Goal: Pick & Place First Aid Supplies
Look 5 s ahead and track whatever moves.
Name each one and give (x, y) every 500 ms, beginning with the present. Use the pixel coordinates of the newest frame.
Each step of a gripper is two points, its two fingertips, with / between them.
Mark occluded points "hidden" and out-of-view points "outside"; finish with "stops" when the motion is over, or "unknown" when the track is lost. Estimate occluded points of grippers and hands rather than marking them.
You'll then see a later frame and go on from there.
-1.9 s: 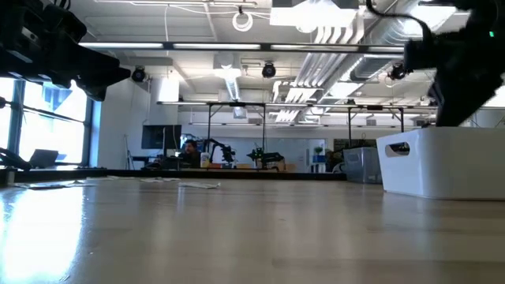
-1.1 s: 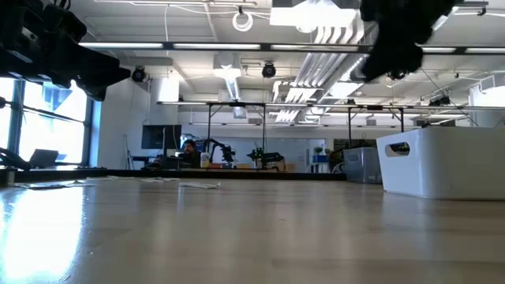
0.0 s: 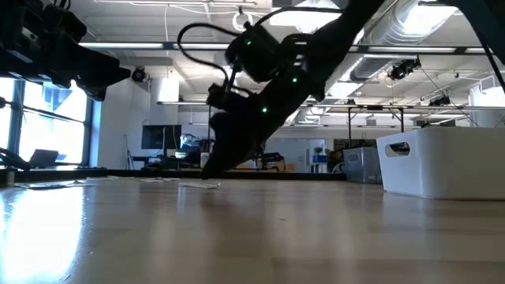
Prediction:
white flat packet: (199, 185) (199, 185) (208, 179) (346, 112) hidden hidden hidden hidden hidden hidden hidden
robot's left gripper: (129, 74)/(119, 65) (129, 74)/(119, 65) (129, 74)/(119, 65) (129, 74)/(119, 65) (129, 74)/(119, 65) (129, 74)/(119, 65) (129, 74)/(119, 65) (129, 74)/(119, 65) (130, 65)/(120, 55) (131, 33)/(120, 15) (153, 39)/(144, 19)
robot's right gripper: (201, 175)/(207, 174) (210, 192)/(214, 190) (221, 182)/(221, 182) (357, 88)/(357, 88) (445, 67)/(445, 67) (467, 97)/(467, 97) (475, 145)/(472, 144) (420, 84)/(415, 88) (272, 6)/(274, 12) (273, 2)/(273, 13) (240, 3)/(239, 15)

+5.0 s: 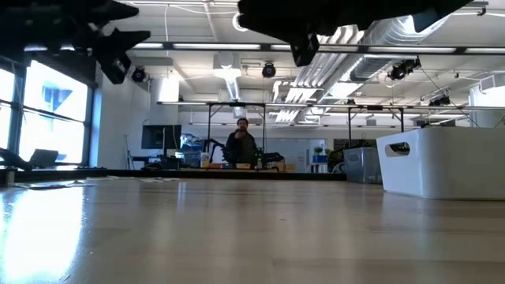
white printed sachet: (78, 185) (78, 185) (77, 184) (76, 184) (75, 184) (117, 147) (154, 124) (168, 124) (180, 117) (195, 107) (260, 37)
robot's left gripper: (153, 39)/(144, 19) (101, 124)/(109, 121) (77, 157)/(88, 157) (72, 177)/(82, 178) (73, 180)/(74, 180) (117, 154)/(117, 154) (169, 109)/(169, 109) (185, 125)/(185, 124) (199, 124)/(199, 124) (197, 135)/(198, 128) (157, 183)/(161, 174)
robot's right gripper: (240, 3)/(239, 15) outside outside outside outside outside/(249, 8) (217, 13)/(215, 17) (176, 116)/(176, 94) (191, 123)/(191, 115) (187, 121)/(187, 120) (263, 37)/(263, 37)

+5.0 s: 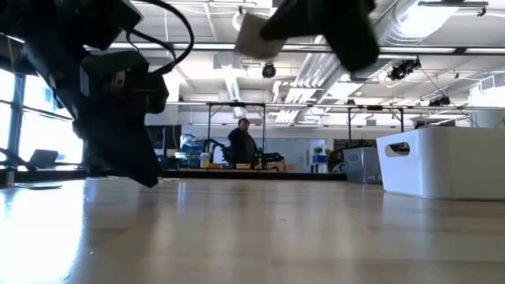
white printed sachet: (260, 37) (340, 80) (365, 115) (369, 149) hidden hidden hidden hidden hidden hidden hidden
white printed sachet: (152, 181) (152, 181) (152, 181) (152, 181) (152, 181) (152, 181) (152, 181) (152, 181) (152, 181) (152, 181) (165, 182)
robot's left gripper: (157, 183)/(161, 174) (158, 182)/(163, 174) (163, 179)/(168, 172) (165, 178)/(170, 171) (165, 178)/(170, 171) (169, 177)/(174, 170) (177, 149)/(185, 149) (156, 156)/(165, 157) (150, 169)/(159, 169) (148, 177)/(157, 176) (155, 179)/(164, 179)
robot's right gripper: (263, 37)/(263, 37) (340, 79)/(340, 79) (371, 126)/(371, 126) (384, 154)/(384, 154) (376, 163)/(380, 160) (360, 132)/(364, 130) (329, 104)/(331, 105) (333, 81)/(333, 82) stops

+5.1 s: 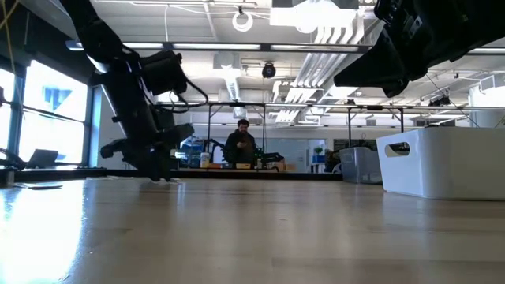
white printed sachet: (167, 182) (172, 183) (178, 183) (189, 180) (214, 156) (238, 96) (217, 57) (227, 54) (231, 60) (234, 67) (319, 87)
robot's left gripper: (160, 179)/(170, 178) (167, 172)/(176, 172) (167, 182)/(176, 181) (181, 180)/(181, 180) (209, 152)/(209, 152) (226, 86)/(226, 86) (207, 47)/(207, 47) (216, 46)/(216, 46) (222, 48)/(222, 48) (216, 46)/(219, 41) (200, 65)/(203, 54)
robot's right gripper: (334, 81)/(334, 82) (334, 81)/(334, 82) (334, 82)/(334, 82) (335, 83)/(335, 84) (333, 72)/(333, 73) (276, 86)/(275, 89) (240, 41)/(243, 56) (236, 40)/(241, 55) (234, 62)/(235, 63) (236, 66)/(236, 66) (316, 73)/(316, 73)

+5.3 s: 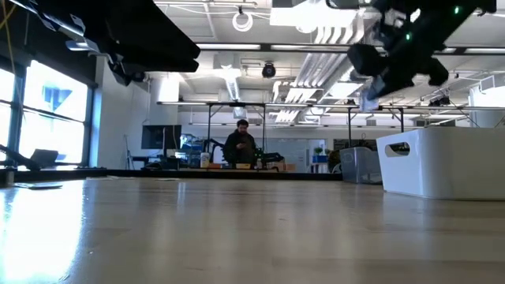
white printed sachet: (369, 99) (374, 129) (374, 153) hidden hidden hidden hidden hidden hidden hidden hidden
robot's left gripper: (197, 67)/(199, 55) (195, 68)/(196, 55) (196, 69)/(198, 57) (195, 96)/(197, 86) (196, 95)/(199, 86) (196, 146)/(204, 144) (175, 155)/(184, 156) (167, 173)/(176, 175) (171, 177)/(174, 177) (176, 168)/(176, 168) (163, 168)/(165, 168)
robot's right gripper: (368, 98)/(368, 98) (375, 127)/(375, 127) (372, 149)/(372, 150) (369, 160)/(374, 162) (358, 128)/(366, 131) (318, 56)/(319, 62) (277, 39)/(278, 48) (237, 35)/(239, 44) (241, 50)/(243, 58) (242, 57)/(244, 65) (244, 63)/(246, 71)

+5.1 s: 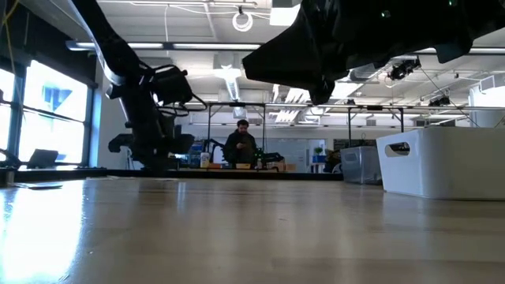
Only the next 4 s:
small white sachet: (164, 179) (164, 179) (164, 179) (164, 179) (164, 179) (164, 179) (165, 179) (166, 177) (183, 163)
robot's left gripper: (161, 170)/(165, 170) (165, 167)/(172, 168) (163, 178)/(170, 179) (167, 179)/(167, 179) (178, 165)/(178, 165) (159, 165)/(167, 165) (159, 174)/(167, 175) (160, 183)/(160, 183) (175, 170)/(175, 170)
robot's right gripper: (244, 63)/(246, 71) (244, 64)/(246, 72) (244, 65)/(246, 73) (244, 65)/(246, 73) (244, 67)/(247, 75) (245, 70)/(248, 78) (246, 71)/(248, 79) (246, 73)/(248, 80) (248, 79)/(250, 86)

